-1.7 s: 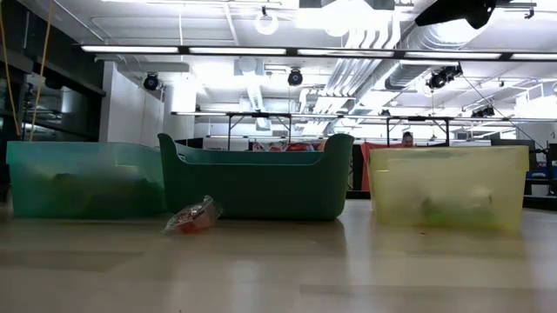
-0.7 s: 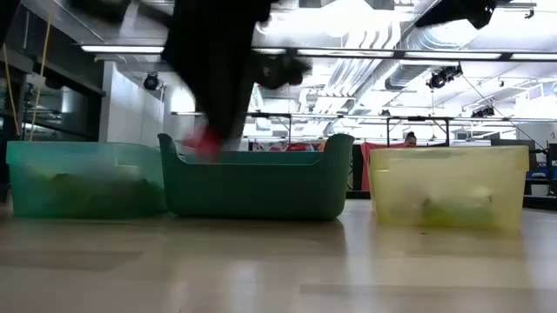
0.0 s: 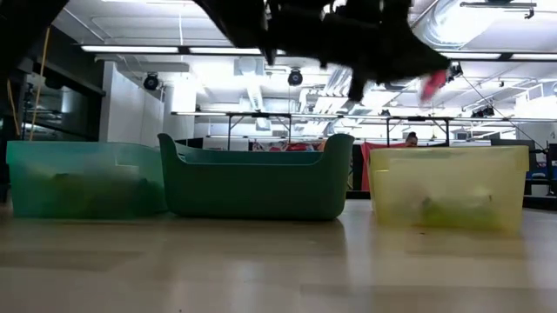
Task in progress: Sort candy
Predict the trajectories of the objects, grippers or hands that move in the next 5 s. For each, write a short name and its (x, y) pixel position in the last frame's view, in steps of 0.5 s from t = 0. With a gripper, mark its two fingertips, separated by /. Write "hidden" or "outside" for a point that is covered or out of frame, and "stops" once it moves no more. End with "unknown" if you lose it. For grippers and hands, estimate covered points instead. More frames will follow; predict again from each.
robot's left gripper: (443, 54)/(443, 54) (431, 74)/(453, 55) outside outside outside outside outside outside outside outside outside
robot's right gripper: outside outside outside outside outside outside outside outside outside outside (429, 79)/(429, 79)

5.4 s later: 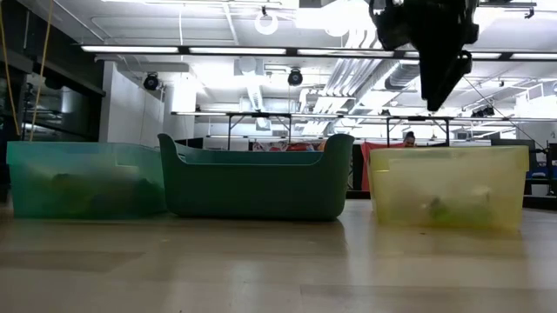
robot's left gripper: outside outside outside (138, 8)/(138, 8) (142, 25)/(142, 25) stops
robot's right gripper: (426, 102)/(432, 112) (397, 46)/(404, 66) (426, 14)/(427, 15) (451, 21)/(451, 21) (429, 25)/(429, 25) (435, 61)/(435, 61) (448, 73)/(448, 73) stops

